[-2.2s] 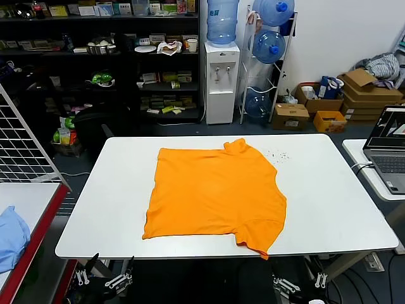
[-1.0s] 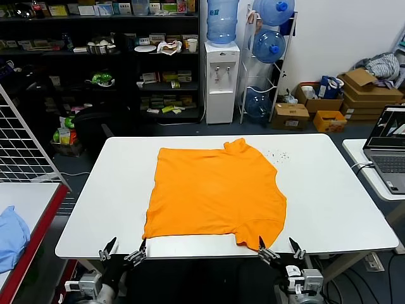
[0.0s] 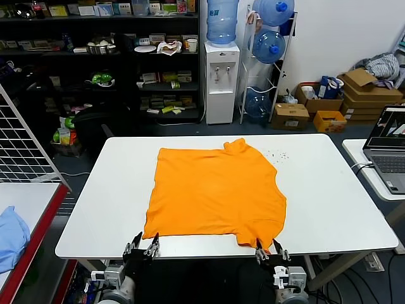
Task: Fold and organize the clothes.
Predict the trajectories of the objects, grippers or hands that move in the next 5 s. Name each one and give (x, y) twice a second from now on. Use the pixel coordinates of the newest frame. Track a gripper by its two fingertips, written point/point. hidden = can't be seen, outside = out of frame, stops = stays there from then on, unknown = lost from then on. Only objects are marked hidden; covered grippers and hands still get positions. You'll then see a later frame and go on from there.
orange T-shirt: (216, 193) (218, 194) (221, 200) (223, 205) (220, 196) (219, 190) stops
robot's left gripper: (143, 234)/(159, 235) (152, 235)/(154, 235) (149, 237)/(151, 237) (147, 238)/(149, 238) (148, 213)/(150, 213) (151, 197)/(153, 197) (144, 193)/(158, 194) (136, 209)/(160, 210) (140, 219)/(163, 218) (147, 218)/(166, 218) (157, 218)/(162, 218)
robot's right gripper: (270, 237)/(257, 237) (266, 237)/(264, 237) (281, 240)/(279, 240) (285, 231)/(283, 231) (278, 200)/(275, 200) (264, 182)/(260, 182) (269, 175)/(252, 175) (290, 189)/(266, 189) (294, 203)/(270, 202) (291, 204)/(275, 203) (285, 205)/(282, 205)

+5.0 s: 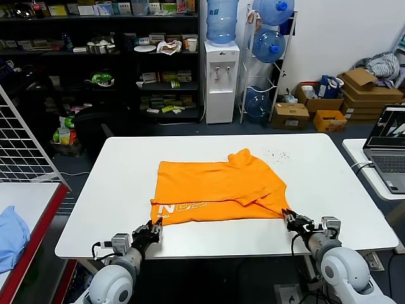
orange T-shirt: (219, 189) (218, 191) (219, 201) (221, 208) (223, 213) (224, 217) stops
robot's left gripper: (157, 218)/(162, 218) (156, 218)/(158, 218) (152, 226)/(154, 226) (154, 242)/(156, 242) (138, 226)/(154, 227) (134, 184)/(156, 182) (149, 180)/(169, 179) (150, 180)/(170, 179) (155, 181)/(168, 182) (161, 181)/(163, 181) (156, 174)/(158, 174)
robot's right gripper: (285, 205)/(282, 205) (288, 205)/(286, 205) (297, 222)/(295, 221) (307, 235)/(303, 235) (314, 199)/(294, 199) (288, 159)/(266, 157) (264, 160)/(243, 158) (255, 163)/(236, 162) (248, 164)/(238, 164) (244, 162)/(242, 162) (254, 161)/(252, 161)

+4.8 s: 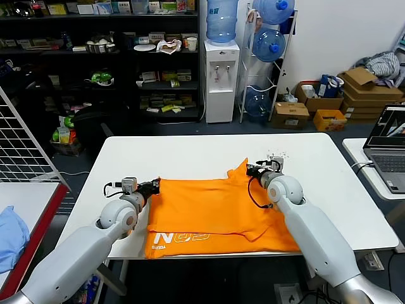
orange T-shirt: (223, 216) (223, 217) (223, 224) (223, 227) (223, 229) (223, 229) (223, 229) (223, 229) (222, 228) (216, 227) (213, 227)
robot's left gripper: (159, 177)/(160, 177) (156, 178)/(157, 178) (158, 195)/(159, 196) (152, 207)/(157, 208) (143, 217)/(161, 220) (142, 221)/(165, 223) (147, 225)/(163, 226) (156, 225)/(158, 225) (155, 221)/(156, 221) (147, 217)/(148, 217) (142, 216)/(151, 216)
robot's right gripper: (249, 159)/(247, 159) (260, 170)/(258, 170) (270, 188)/(268, 188) (278, 200)/(271, 200) (293, 202)/(271, 202) (297, 205)/(272, 205) (298, 206)/(273, 206) (298, 208)/(273, 208) (297, 208)/(271, 208) (294, 206)/(269, 206) (293, 208)/(268, 207)

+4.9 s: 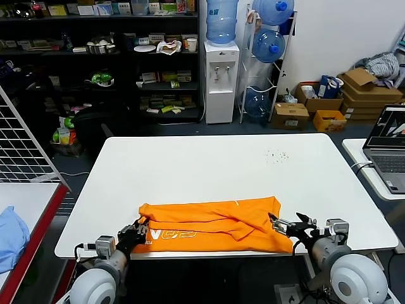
orange T-shirt: (213, 227) (213, 227) (213, 227) (213, 227) (213, 227) (195, 224) (147, 221) (140, 221) (155, 220) (162, 219) (163, 220)
robot's left gripper: (144, 217)/(150, 217) (137, 218)/(157, 217) (137, 220)/(160, 218) (144, 219)/(154, 218) (148, 219)/(150, 219) (128, 206)/(130, 206) (72, 202)/(74, 202) (82, 206)/(84, 206) (140, 205)/(142, 204) (170, 202)/(172, 201) (170, 198)/(179, 194)
robot's right gripper: (293, 208)/(268, 208) (293, 209)/(268, 208) (293, 209)/(268, 209) (293, 210)/(268, 210) (293, 209)/(268, 209) (290, 199)/(265, 200) (287, 193)/(262, 195) (289, 195)/(264, 196) (299, 204)/(273, 203) (301, 206)/(275, 205) (302, 206)/(275, 205)

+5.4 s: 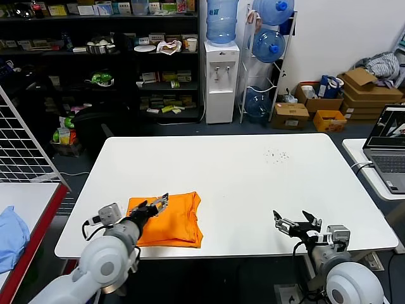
orange T-shirt: (162, 221) (162, 221) (162, 221) (162, 221) (162, 221) (163, 221) (158, 214) (130, 210) (101, 208) (90, 202) (87, 201)
robot's left gripper: (147, 201)/(167, 194) (123, 213)/(144, 212) (121, 216)/(140, 218) (122, 215)/(141, 216) (133, 217)/(142, 217) (138, 217)/(140, 218) (136, 202)/(138, 202) (107, 193)/(109, 193) (75, 193)/(78, 193) (69, 183)/(71, 183) (69, 178)/(71, 179)
robot's right gripper: (300, 206)/(274, 205) (303, 205)/(277, 204) (310, 204)/(283, 203) (312, 206)/(285, 204) (313, 206)/(286, 204) (312, 205)/(285, 204) (311, 195)/(283, 195) (315, 184)/(287, 185) (315, 183)/(287, 185) (315, 185)/(287, 187) (313, 186)/(285, 188)

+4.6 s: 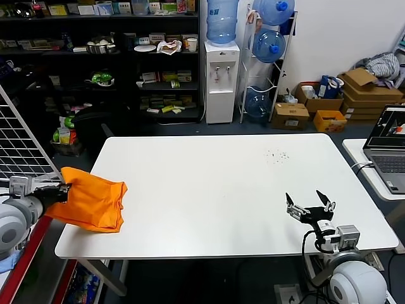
orange T-shirt: (88, 201) (87, 201) (137, 198) (184, 195) (209, 191) (221, 192) stops
robot's left gripper: (69, 181)/(71, 181) (73, 181)/(75, 181) (134, 198)/(136, 198) (214, 178)/(215, 178) (236, 175)/(237, 175) (238, 172)/(245, 171) (184, 165)/(204, 163) (126, 198)/(152, 199) (105, 218)/(136, 221) (96, 224)/(128, 225) (93, 227)/(125, 228)
robot's right gripper: (315, 185)/(287, 187) (313, 186)/(285, 188) (312, 193)/(284, 194) (318, 194)/(289, 194) (320, 195)/(290, 194) (319, 191)/(290, 191) (322, 190)/(293, 191) (331, 193)/(300, 196) (337, 199)/(304, 203) (341, 202)/(307, 205) (343, 205)/(309, 207)

